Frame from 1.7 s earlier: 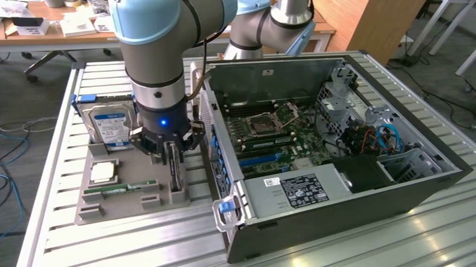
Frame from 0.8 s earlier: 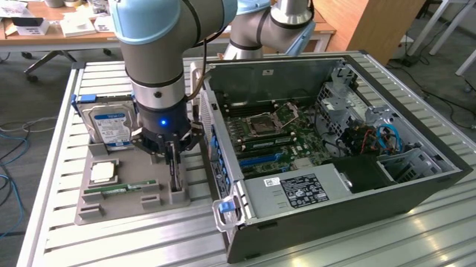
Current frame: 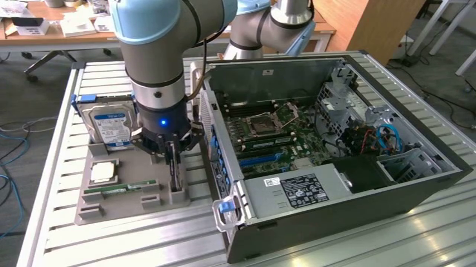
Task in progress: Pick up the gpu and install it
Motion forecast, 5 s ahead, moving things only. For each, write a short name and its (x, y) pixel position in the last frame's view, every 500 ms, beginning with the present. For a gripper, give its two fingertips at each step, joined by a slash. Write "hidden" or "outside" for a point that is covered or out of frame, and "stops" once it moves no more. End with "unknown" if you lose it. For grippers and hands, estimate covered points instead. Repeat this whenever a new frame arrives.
black graphics card: (173, 164) (173, 162) (173, 161) (172, 159) (172, 157) (171, 150) (170, 144) (169, 138) (168, 129) (167, 120) (166, 111)
gripper: (179, 158)/(171, 159) (179, 158)/(171, 159) (178, 157)/(171, 158) (178, 155)/(170, 156) (178, 151)/(170, 152) (177, 146)/(169, 146) (176, 140)/(168, 141) (175, 133)/(167, 134) (174, 124)/(165, 125) (173, 116)/(164, 117) (172, 107)/(162, 108)

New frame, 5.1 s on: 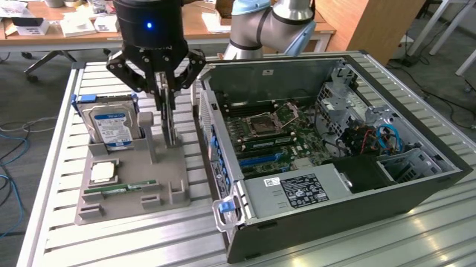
black graphics card: (166, 109) (164, 101) (163, 94) (163, 89) (162, 84) (161, 79) (161, 74) (162, 74) (170, 73) (181, 72) (191, 71)
gripper: (172, 106)/(162, 106) (171, 98)/(161, 99) (170, 92)/(160, 92) (170, 86)/(159, 87) (169, 79)/(158, 80) (168, 73)/(157, 74) (168, 73)/(157, 74) (169, 73)/(158, 74) (177, 72)/(166, 73) (188, 71)/(177, 72) (197, 71)/(186, 71)

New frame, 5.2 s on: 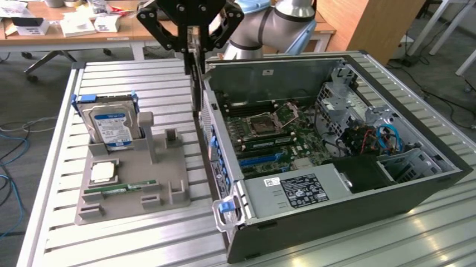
black graphics card: (196, 70) (204, 70) (212, 69) (219, 69) (226, 69) (233, 69) (240, 68) (246, 67) (253, 66) (260, 65) (266, 64)
gripper: (200, 70)/(190, 71) (208, 70)/(198, 70) (215, 69)/(205, 70) (223, 69)/(212, 69) (229, 68)/(219, 69) (235, 68)/(225, 68) (242, 67)/(232, 67) (248, 66)/(238, 67) (254, 65)/(244, 66) (261, 64)/(251, 64) (268, 63)/(258, 63)

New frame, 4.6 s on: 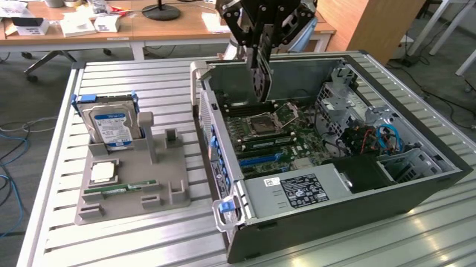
black graphics card: (261, 65) (268, 64) (275, 63) (282, 62) (290, 61) (298, 60) (306, 59) (310, 59) (313, 59) stops
gripper: (262, 64)/(253, 64) (269, 63)/(260, 63) (276, 62)/(267, 62) (283, 61)/(275, 61) (292, 60)/(283, 60) (301, 59)/(292, 59) (310, 58)/(302, 58) (315, 57)/(307, 58) (319, 57)/(311, 57) stops

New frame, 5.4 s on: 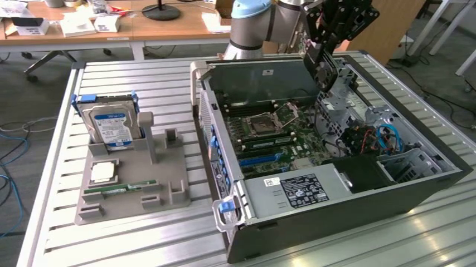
black graphics card: (318, 58) (320, 57) (323, 57) (326, 57) (328, 56) (329, 56) (331, 56) (331, 58) stops
gripper: (323, 57)/(315, 57) (324, 57)/(317, 57) (326, 57)/(318, 57) (330, 56)/(323, 57) (334, 56)/(327, 57) (335, 56)/(327, 57) (338, 56)/(330, 57) (337, 59)/(330, 59) stops

